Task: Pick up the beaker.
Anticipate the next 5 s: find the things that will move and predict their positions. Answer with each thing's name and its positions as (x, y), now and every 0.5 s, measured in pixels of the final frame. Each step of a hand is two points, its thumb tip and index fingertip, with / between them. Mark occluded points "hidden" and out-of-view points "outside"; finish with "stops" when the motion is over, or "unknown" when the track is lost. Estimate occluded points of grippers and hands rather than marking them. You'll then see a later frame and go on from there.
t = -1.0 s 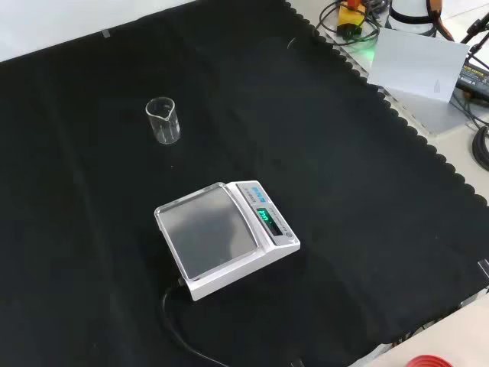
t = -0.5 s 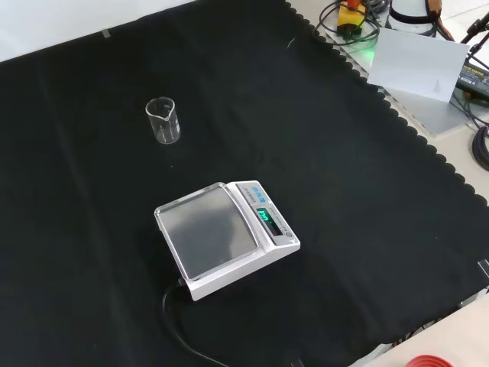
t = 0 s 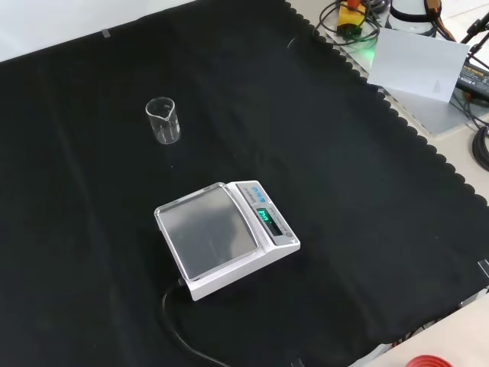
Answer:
white five-fingered robot hand: outside outside outside (214, 5)/(154, 0) (191, 26)/(128, 8) (180, 59)/(118, 37) (175, 92)/(115, 74) (175, 112)/(114, 98) (179, 122)/(119, 110) (182, 126)/(123, 115) (181, 129)/(128, 120)

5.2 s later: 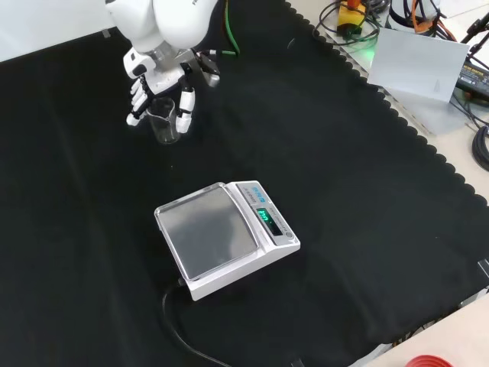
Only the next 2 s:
clear glass beaker: (164, 121) (167, 118) (170, 115) (165, 106) (159, 95)
white five-fingered robot hand: (181, 130)/(131, 122) (180, 130)/(141, 121) (179, 131)/(151, 120) (175, 122)/(146, 111) (170, 112)/(140, 100)

